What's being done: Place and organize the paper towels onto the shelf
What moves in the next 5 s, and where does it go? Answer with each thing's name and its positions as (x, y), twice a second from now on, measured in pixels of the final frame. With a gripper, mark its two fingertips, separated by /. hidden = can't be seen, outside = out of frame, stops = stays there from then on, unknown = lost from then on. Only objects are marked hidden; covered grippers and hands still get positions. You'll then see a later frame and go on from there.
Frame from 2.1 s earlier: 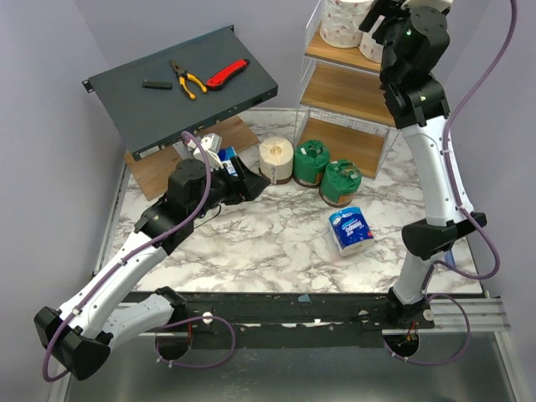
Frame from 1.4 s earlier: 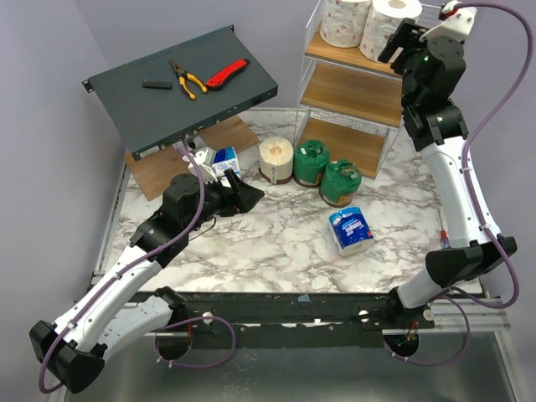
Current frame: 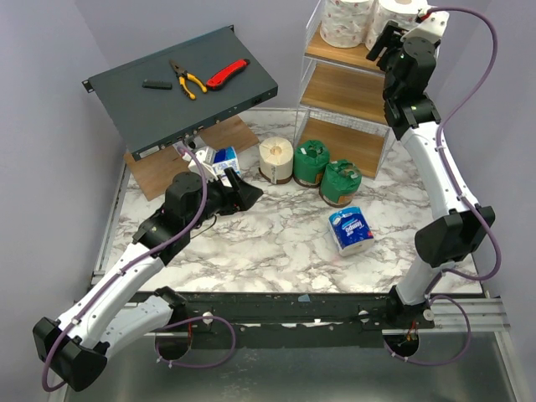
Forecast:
white patterned paper towel roll: (347, 13) (347, 13) (348, 13) (348, 13) (348, 13) (348, 13) (348, 13) (348, 13) (354, 11) stops
white patterned paper towel roll: (395, 22) (400, 20) (405, 18) stops
robot's right gripper: (382, 37)/(408, 47) (381, 35)/(407, 45) (393, 34)/(420, 47) (396, 32)/(425, 46) (396, 11)/(429, 26) (327, 30)/(362, 35) (327, 27)/(361, 34) (327, 32)/(361, 40) (342, 29)/(375, 39) (355, 32)/(387, 44) (335, 29)/(366, 35)

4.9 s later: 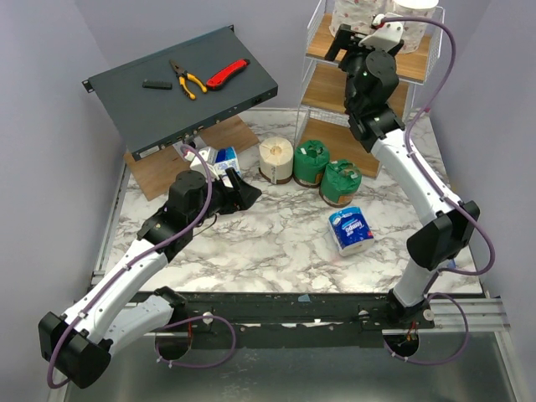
robot's left gripper: (241, 194)/(260, 191) (242, 194)/(261, 191) (243, 193)/(262, 190) (242, 192)/(261, 188) (242, 192)/(262, 189) (243, 192)/(262, 189) (240, 191)/(259, 188) (225, 190)/(245, 186) (202, 202)/(226, 191) (207, 213)/(223, 197) (204, 219)/(221, 204)
robot's right gripper: (339, 32)/(373, 40) (325, 23)/(355, 29) (315, 29)/(335, 32) (321, 26)/(344, 31) (341, 24)/(365, 32) (353, 31)/(379, 41) (335, 37)/(363, 41) (308, 104)/(332, 103) (267, 192)/(287, 187) (252, 191)/(266, 193) (241, 185)/(252, 188)

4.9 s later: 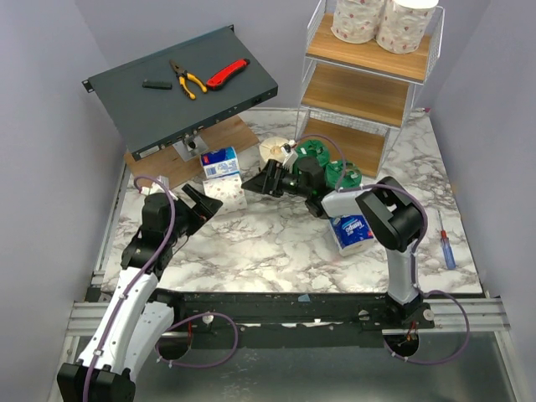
white patterned paper towel roll: (224, 193) (224, 193) (224, 193) (224, 201) (233, 206) (255, 199) hidden hidden hidden hidden hidden
robot's left gripper: (204, 217)/(221, 202) (204, 221)/(221, 206) (203, 223)/(221, 208) (203, 224)/(220, 209) (202, 225)/(220, 210) (207, 219)/(224, 205) (218, 217)/(235, 205) stops
robot's right gripper: (243, 186)/(253, 189) (235, 186)/(245, 187) (229, 192)/(238, 193) (230, 203)/(235, 203) (239, 207)/(243, 207) (260, 205)/(268, 201) (285, 230)/(293, 224) (280, 237)/(287, 229) (275, 237)/(289, 222) (270, 235)/(284, 222) (272, 237)/(283, 226)

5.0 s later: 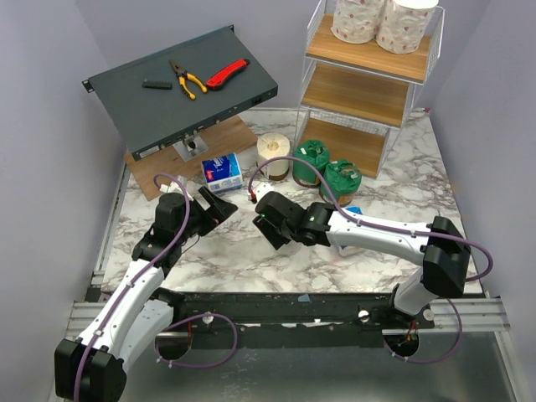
white patterned paper towel roll: hidden hidden (300, 153) (327, 87) (365, 38) (368, 31) (361, 34) (358, 35) (355, 34) (352, 33) (349, 33)
robot's left gripper: (219, 219)/(236, 206) (219, 219)/(236, 206) (219, 219)/(236, 207) (220, 219)/(238, 208) (222, 219)/(240, 209) (224, 214)/(242, 203) (239, 179)/(257, 170) (270, 112)/(293, 113) (304, 85)/(330, 108) (312, 50)/(342, 78) (318, 46)/(347, 74)
robot's right gripper: (272, 237)/(283, 226) (274, 235)/(281, 229) (283, 179)/(290, 174) (324, 80)/(335, 79) (341, 34)/(353, 34) (361, 27)/(372, 28) (352, 32)/(362, 33) (350, 33)/(360, 33) (347, 30)/(358, 31) (344, 30)/(355, 32) (340, 31)/(351, 33)

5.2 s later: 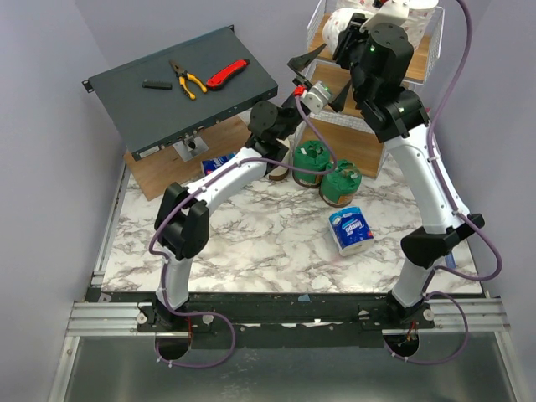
white patterned paper towel roll: (348, 33) (348, 32) (349, 30) (353, 29) (356, 30) (357, 32) (354, 39) (356, 36) (359, 34) (364, 38) (367, 40)
robot's left gripper: (324, 44)/(352, 72) (330, 43)/(355, 69) (333, 41)/(355, 62) (331, 48)/(358, 72) (323, 57)/(353, 83) (315, 60)/(345, 86) (328, 47)/(358, 75) (338, 43)/(366, 71) (343, 44)/(369, 70) (345, 48)/(370, 73) (348, 48)/(371, 71)
robot's right gripper: (341, 33)/(352, 35) (337, 34)/(348, 36) (336, 37)/(349, 40) (338, 38)/(347, 40) (347, 35)/(355, 37) (352, 38)/(359, 40) (349, 43)/(356, 45) (348, 39)/(355, 41) (348, 40)/(358, 43) (339, 41)/(360, 47) (334, 36)/(364, 46)

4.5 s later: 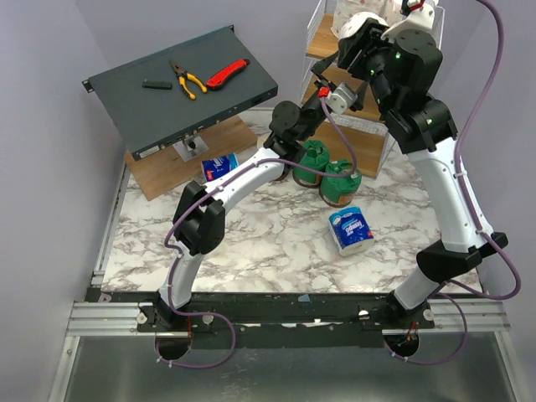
robot's left gripper: (345, 48)/(369, 73) (348, 48)/(371, 72) (352, 47)/(375, 70) (352, 42)/(376, 63) (346, 40)/(372, 59) (335, 29)/(363, 44) (332, 25)/(360, 38) (326, 31)/(356, 46) (333, 36)/(333, 36) (346, 61)/(346, 61) (357, 63)/(357, 63)
robot's right gripper: (339, 41)/(359, 47) (333, 36)/(363, 47) (346, 28)/(376, 43) (353, 43)/(381, 58) (377, 91)/(400, 102) (361, 158)/(382, 165) (350, 179)/(371, 184) (351, 182)/(371, 187) (351, 190)/(371, 195) (350, 195)/(370, 199) (348, 198)/(369, 202)

